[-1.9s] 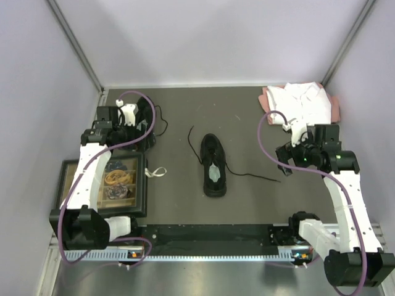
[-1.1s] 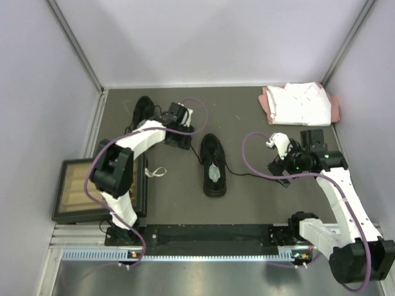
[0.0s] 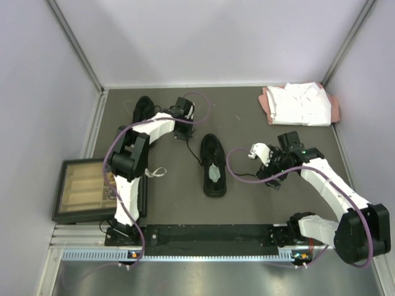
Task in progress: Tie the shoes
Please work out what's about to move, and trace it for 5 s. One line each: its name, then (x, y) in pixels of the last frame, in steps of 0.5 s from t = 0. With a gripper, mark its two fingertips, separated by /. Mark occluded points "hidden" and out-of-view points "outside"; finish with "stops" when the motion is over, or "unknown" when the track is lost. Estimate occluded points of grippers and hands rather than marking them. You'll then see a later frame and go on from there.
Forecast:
black shoelace: (226, 164) (226, 164) (225, 164) (217, 159) (203, 160) (191, 166) (191, 171) (194, 169) (194, 162) stops
robot's left gripper: (188, 140)/(188, 140) (187, 141)/(187, 141) (188, 149)/(188, 149) (184, 151)/(184, 151) (178, 168)/(178, 168) (175, 186)/(175, 186) (176, 193)/(176, 193) (185, 170)/(185, 170) (189, 127)/(189, 127) (190, 140)/(190, 140) (190, 142)/(190, 142)
robot's right gripper: (267, 184)/(274, 166) (262, 178)/(265, 168) (258, 174)/(258, 174) (257, 154)/(257, 154) (226, 135)/(226, 135) (184, 150)/(184, 150) (177, 165)/(177, 165) (185, 141)/(191, 130) (223, 149)/(230, 137) (208, 178)/(209, 168) (190, 180)/(189, 173)

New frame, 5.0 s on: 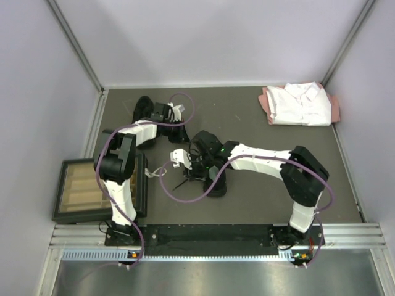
black shoelace: (195, 163) (195, 163) (195, 163) (195, 163) (198, 166) (203, 168) (204, 168) (201, 168) stops
robot's left gripper: (190, 142)/(190, 142) (190, 144)/(190, 144) (191, 145)/(191, 145) (192, 146)/(192, 146) (188, 150)/(188, 150) (184, 166)/(184, 166) (185, 167)/(185, 167) (186, 168)/(186, 168) (181, 164)/(186, 162) (191, 158)/(195, 154) (197, 158)/(200, 154)
robot's right gripper: (189, 180)/(188, 173) (186, 183)/(185, 177) (185, 182)/(184, 179) (188, 181)/(188, 181) (195, 165)/(195, 165) (221, 170)/(221, 170) (223, 164)/(223, 164) (216, 160)/(216, 160) (212, 160)/(212, 160) stops

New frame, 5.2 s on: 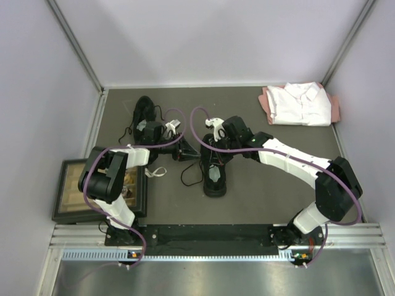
black shoelace: (199, 170) (199, 170) (199, 170) (198, 169) (198, 169) (198, 169) (198, 168) (201, 153) (204, 153) (198, 154) (201, 156)
robot's left gripper: (199, 156)/(200, 155) (199, 158)/(202, 154) (202, 155)/(202, 155) (195, 151)/(195, 151) (193, 150)/(193, 150) (193, 150)/(193, 150) (193, 150)/(193, 150) (191, 143)/(191, 143) (170, 138)/(170, 138) (143, 131)/(143, 131) (142, 139)/(142, 139)
robot's right gripper: (211, 161)/(211, 161) (211, 161)/(211, 161) (210, 161)/(210, 161) (205, 164)/(212, 156) (192, 191)/(191, 173) (192, 192)/(188, 176) (190, 181)/(190, 181) (210, 142)/(210, 142) (242, 154)/(242, 154) (247, 158)/(247, 158) (245, 165)/(245, 165)

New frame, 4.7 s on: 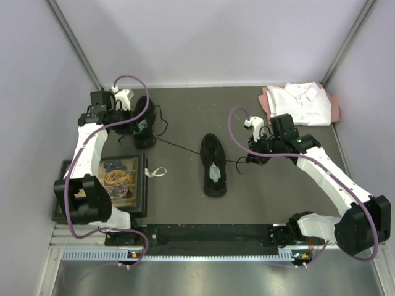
black shoelace: (199, 154) (202, 157) (204, 160) (207, 163) (207, 162) (211, 158) (210, 156) (209, 153) (209, 154) (214, 161) (215, 164)
robot's left gripper: (140, 131)/(140, 131) (147, 143)/(147, 143) (152, 148)/(152, 148) (153, 146)/(153, 146) (155, 146)/(155, 146) (150, 143)/(150, 143) (140, 144)/(140, 144) (134, 125)/(134, 125) (131, 124)/(131, 124) (157, 154)/(157, 154) (145, 137)/(161, 146)
robot's right gripper: (247, 159)/(247, 159) (242, 166)/(244, 165) (246, 170)/(252, 162) (238, 167)/(243, 160) (237, 165)/(237, 165) (267, 155)/(267, 155) (279, 158)/(279, 158) (277, 153)/(277, 153) (281, 153)/(281, 153) (274, 163)/(274, 162) (266, 145)/(280, 135)

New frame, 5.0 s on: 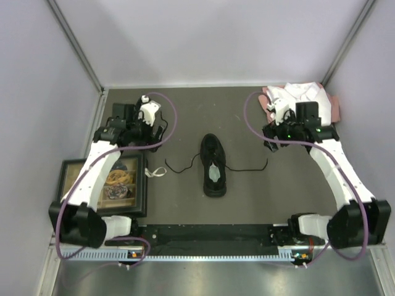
black shoelace: (215, 164) (215, 164) (215, 164) (216, 164) (218, 162) (219, 161) (219, 161) (219, 161) (217, 152) (206, 148) (204, 151)
robot's left gripper: (144, 134)/(161, 144) (170, 137)/(181, 150) (191, 155)/(194, 158) (197, 157)/(197, 157) (203, 152)/(203, 152) (207, 150)/(207, 150) (207, 151)/(207, 151) (207, 151)/(207, 151) (207, 151)/(207, 151) (207, 153)/(207, 153) (206, 155)/(206, 155)
robot's right gripper: (266, 143)/(280, 133) (258, 126)/(275, 112) (253, 145)/(265, 132) (249, 148)/(258, 138) (242, 149)/(246, 147) (254, 156)/(258, 155) (264, 162)/(268, 161) (265, 166)/(267, 166) (250, 139)/(250, 139) (206, 116)/(206, 116) (189, 135)/(198, 133)

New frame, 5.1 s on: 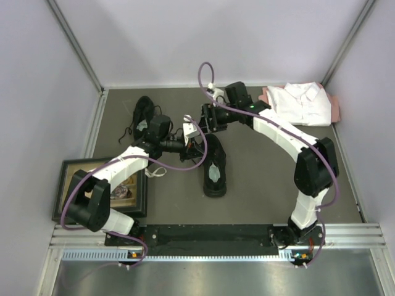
robot's left gripper: (206, 155)/(206, 155) (207, 155)/(207, 155) (207, 154)/(207, 154) (207, 154)/(207, 154) (190, 134)/(194, 141) (195, 138)/(199, 143) (198, 142)/(201, 147) (199, 143)/(202, 148) (201, 143)/(202, 146) (201, 146)/(201, 146) (194, 135)/(194, 135)
robot's right gripper: (195, 134)/(204, 132) (209, 150)/(215, 148) (208, 152)/(212, 150) (209, 152)/(209, 152) stops

